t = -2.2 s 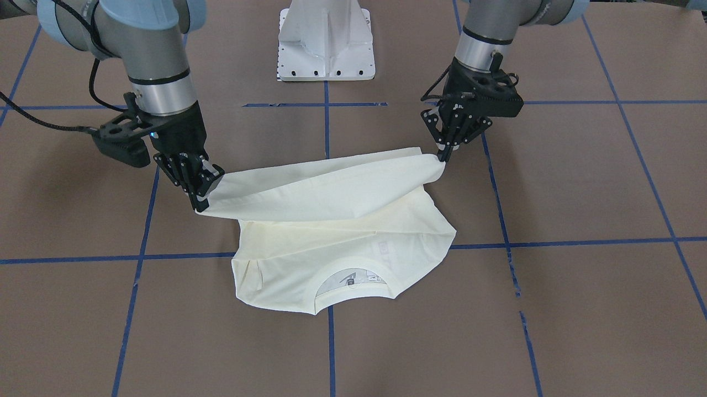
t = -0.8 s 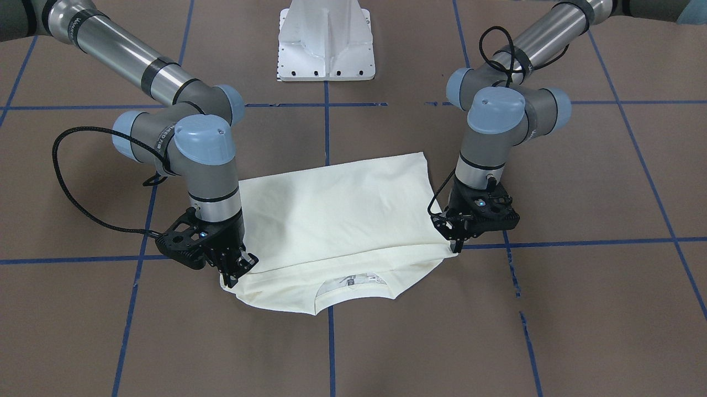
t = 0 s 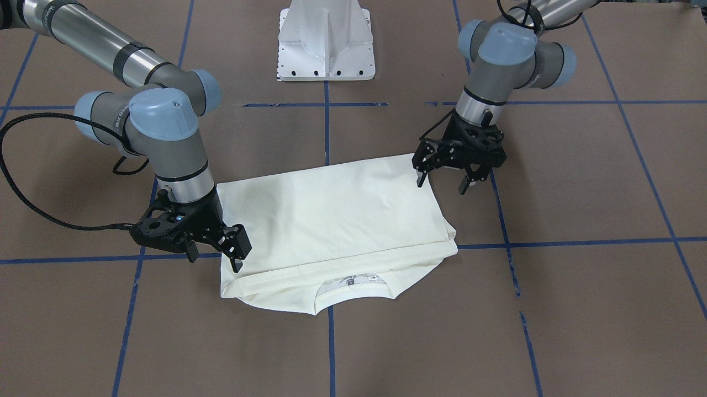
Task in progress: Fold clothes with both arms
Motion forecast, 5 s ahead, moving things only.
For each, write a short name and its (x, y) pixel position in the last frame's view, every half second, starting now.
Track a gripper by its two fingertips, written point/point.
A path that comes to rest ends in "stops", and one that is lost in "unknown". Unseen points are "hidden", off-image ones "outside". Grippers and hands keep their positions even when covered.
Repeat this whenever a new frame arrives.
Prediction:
cream T-shirt: (335, 232) (335, 232) (335, 232) (342, 236) (356, 245) (370, 253) (380, 274) (386, 280) stops
robot's left gripper: (455, 177)/(418, 169) (434, 159)/(415, 156) (426, 162)/(410, 159) (417, 160)/(417, 160) (444, 181)/(443, 181) (486, 254)/(486, 254) (497, 331)/(496, 331) (514, 335)/(489, 332) (524, 297)/(478, 285) (520, 290)/(476, 278) (519, 290)/(475, 278)
robot's right gripper: (236, 267)/(195, 258) (235, 265)/(194, 257) (234, 265)/(193, 257) (233, 265)/(193, 257) (233, 265)/(192, 257) (231, 267)/(190, 258) (230, 268)/(189, 259) (247, 265)/(206, 257) (284, 269)/(250, 259) (304, 261)/(274, 254) (302, 258)/(279, 253)

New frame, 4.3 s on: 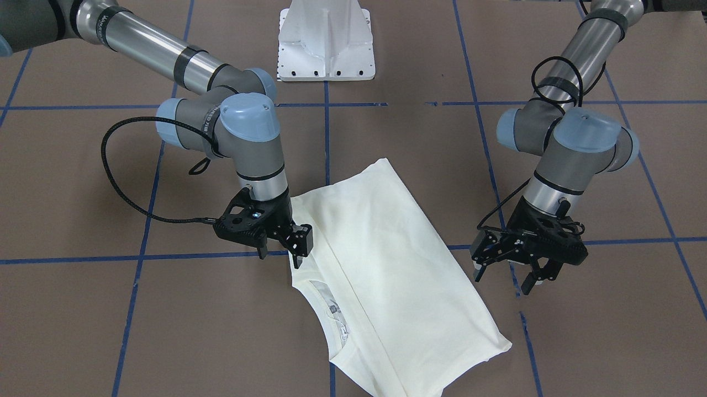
cream T-shirt: (389, 282) (389, 282) (389, 282) (389, 282) (389, 282) (370, 270) (348, 255) (325, 241) (319, 237) stops
robot's left gripper: (521, 291)/(476, 279) (520, 290)/(475, 278) (519, 290)/(475, 277) (519, 290)/(475, 278) (519, 289)/(475, 277) (518, 288)/(474, 276) (513, 286)/(469, 274) (503, 281)/(460, 269) (503, 237)/(462, 222) (521, 189)/(479, 172) (528, 186)/(486, 169)
robot's right gripper: (302, 263)/(270, 255) (303, 258)/(277, 253) (299, 257)/(281, 253) (299, 256)/(283, 253) (298, 254)/(297, 254) (295, 251)/(295, 251) (266, 190)/(265, 190) (265, 162)/(255, 162) (287, 137)/(251, 143) (293, 132)/(253, 140) (292, 130)/(252, 140)

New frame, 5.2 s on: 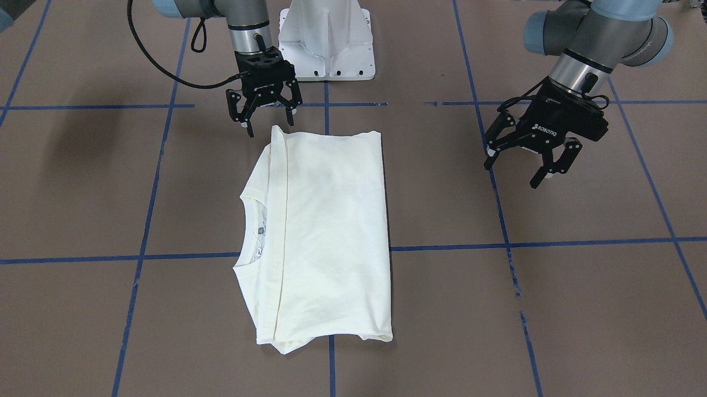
robot's left gripper: (530, 187)/(487, 169) (530, 187)/(487, 170) (529, 187)/(486, 170) (529, 187)/(486, 170) (528, 188)/(486, 171) (528, 188)/(485, 171) (527, 188)/(485, 171) (514, 178)/(473, 162) (449, 153)/(417, 141) (393, 127)/(365, 119) (371, 130)/(353, 127)
robot's right gripper: (290, 126)/(254, 137) (287, 125)/(263, 134) (283, 129)/(269, 134) (280, 129)/(277, 130) (272, 133)/(272, 133) (251, 131)/(250, 131) (263, 125)/(250, 126) (291, 116)/(255, 125) (269, 116)/(239, 127) (248, 132)/(220, 139) (247, 134)/(219, 141)

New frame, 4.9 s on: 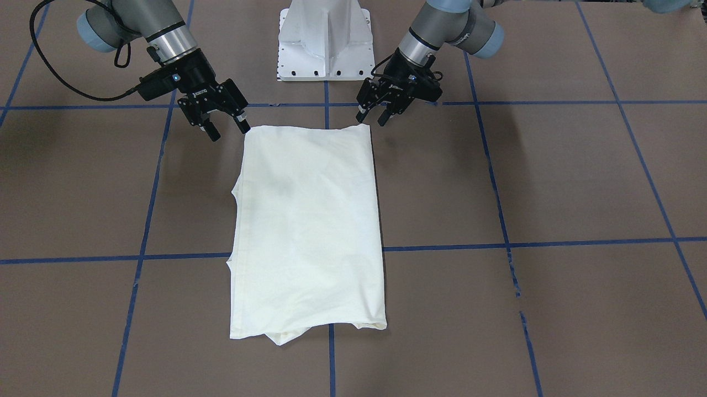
robot's left gripper: (374, 128)/(355, 125) (369, 130)/(352, 128) (372, 132)/(354, 130) (371, 132)/(354, 131) (367, 132)/(353, 130) (367, 132)/(353, 131) (361, 132)/(360, 132) (359, 130)/(358, 130) stops
robot's right gripper: (247, 134)/(219, 141) (247, 134)/(219, 141) (246, 135)/(219, 141) (246, 135)/(219, 141) (246, 135)/(219, 142) (246, 135)/(219, 141) (246, 138)/(220, 143) (250, 146)/(228, 143) (273, 141)/(253, 133) stops

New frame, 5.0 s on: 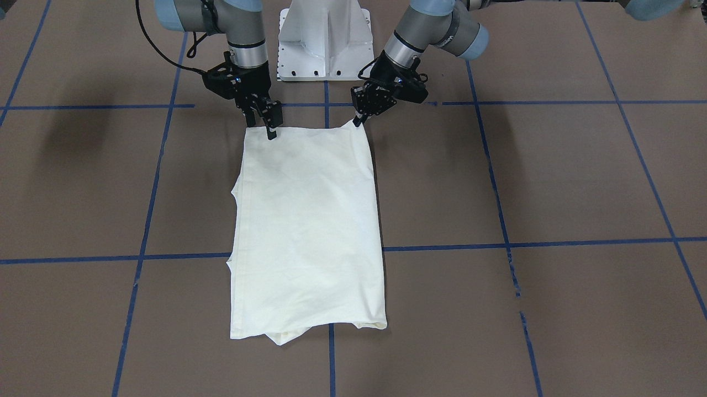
cream T-shirt: (308, 232) (308, 232) (308, 232) (308, 232) (313, 209) (318, 184) (321, 174) (321, 183) (321, 193) (321, 198) (321, 201)
robot's left gripper: (356, 127)/(355, 126) (356, 126)/(355, 126) (356, 126)/(355, 126) (355, 125)/(354, 125) (355, 114)/(354, 114) (362, 67)/(361, 67) (370, 67)/(369, 67) (371, 107)/(369, 107) (380, 148)/(379, 148) (377, 177)/(375, 177) (382, 195)/(381, 195)
robot's right gripper: (272, 139)/(253, 128) (276, 143)/(257, 132) (277, 146)/(263, 137) (273, 146)/(268, 143) (272, 142)/(272, 142) (275, 87)/(275, 87) (275, 79)/(274, 79) (274, 126)/(273, 125) (278, 159)/(277, 158) (281, 190)/(280, 190) (283, 208)/(282, 208)

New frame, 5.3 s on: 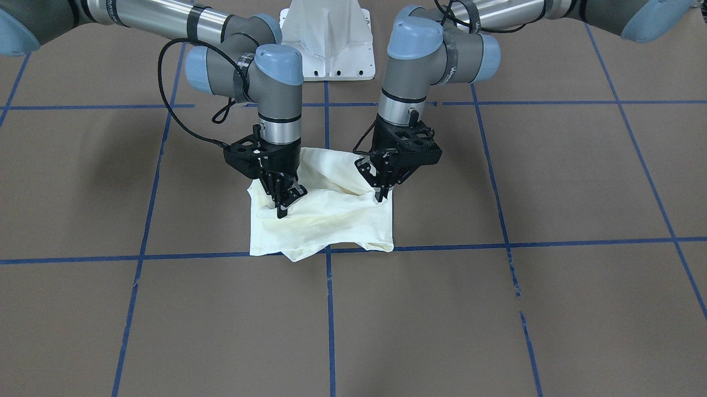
robot's left gripper: (381, 200)/(380, 201) (382, 204)/(380, 204) (384, 204)/(376, 205) (400, 195)/(361, 193) (407, 191)/(365, 187) (407, 190)/(366, 186) (408, 189)/(366, 186) (407, 188)/(365, 185) (395, 190)/(356, 184) (383, 197)/(346, 185) (374, 194)/(338, 180)
robot's right gripper: (282, 217)/(282, 216) (284, 225)/(283, 225) (283, 234)/(279, 232) (303, 220)/(271, 209) (313, 191)/(277, 187) (310, 198)/(273, 195) (309, 217)/(271, 214) (296, 273)/(254, 264) (277, 301)/(232, 287) stops

